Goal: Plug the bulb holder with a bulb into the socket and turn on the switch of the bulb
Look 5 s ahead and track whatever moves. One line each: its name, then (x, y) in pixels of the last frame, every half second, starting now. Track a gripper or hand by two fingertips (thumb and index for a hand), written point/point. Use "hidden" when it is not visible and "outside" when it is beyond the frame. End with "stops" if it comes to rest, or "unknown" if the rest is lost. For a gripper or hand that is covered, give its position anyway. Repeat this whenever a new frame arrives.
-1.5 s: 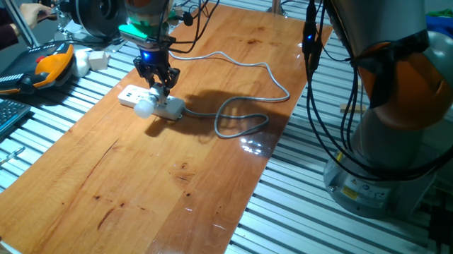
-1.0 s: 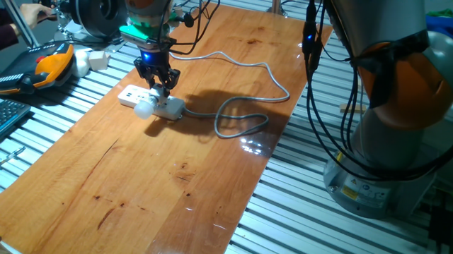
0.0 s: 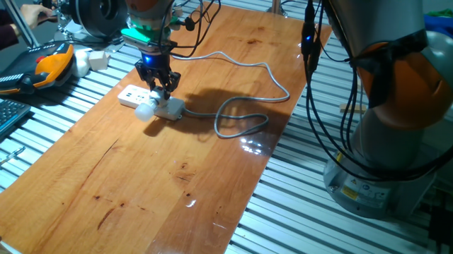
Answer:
human hand: (50, 18)/(56, 13) (50, 18)/(56, 13) (50, 18)/(56, 13) (50, 18)/(56, 13) (48, 15)/(55, 11) (46, 11)/(53, 7) (44, 8)/(51, 4) (44, 7)/(50, 2) (47, 9)/(54, 5) (50, 12)/(57, 8) (52, 15)/(59, 11)
gripper: (154, 92)/(165, 97) (154, 93)/(165, 98) (154, 93)/(166, 98) (154, 94)/(166, 99) (152, 90)/(167, 96) (149, 82)/(169, 90) (149, 78)/(164, 82) (157, 73)/(163, 75) (164, 78)/(164, 78) (167, 84)/(167, 84) (167, 89)/(167, 89)

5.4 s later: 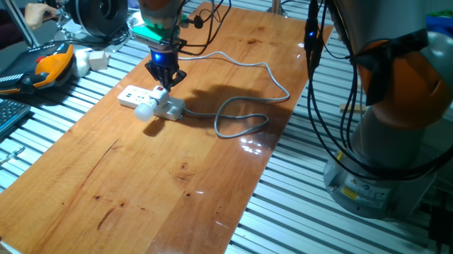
human hand: (52, 16)/(59, 12) (52, 17)/(59, 12) (52, 17)/(59, 13) (49, 14)/(55, 9) (40, 5)/(47, 1) stops

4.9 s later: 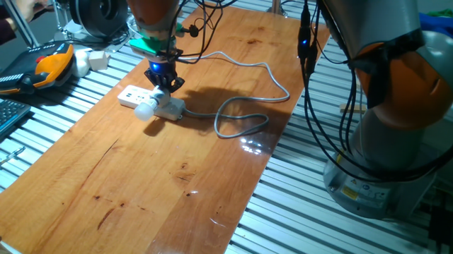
human hand: (40, 7)/(46, 3) (39, 6)/(45, 2) (36, 6)/(42, 2) (26, 10)/(31, 2) (21, 8)/(27, 1) stops
gripper: (166, 97)/(166, 97) (167, 97)/(167, 97) (166, 92)/(166, 92) (165, 83)/(165, 83) (160, 78)/(160, 78) (156, 81)/(156, 81) (158, 84)/(158, 84) stops

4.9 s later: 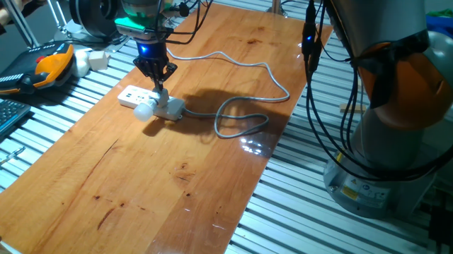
gripper: (159, 87)/(159, 87) (159, 88)/(159, 88) (159, 89)/(159, 89) (160, 90)/(160, 90) (160, 89)/(160, 89) (159, 85)/(159, 85) (159, 75)/(159, 75) stops

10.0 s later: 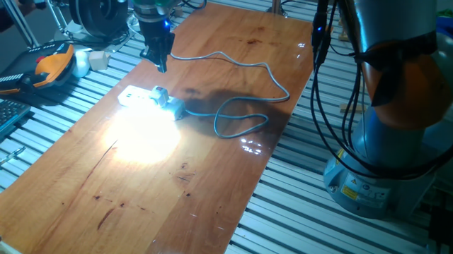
gripper: (162, 71)/(162, 71) (165, 67)/(165, 67) (166, 66)/(166, 66) (166, 66)/(166, 66) (167, 66)/(167, 66) (174, 65)/(174, 65) (178, 64)/(178, 64) (182, 67)/(182, 67) stops

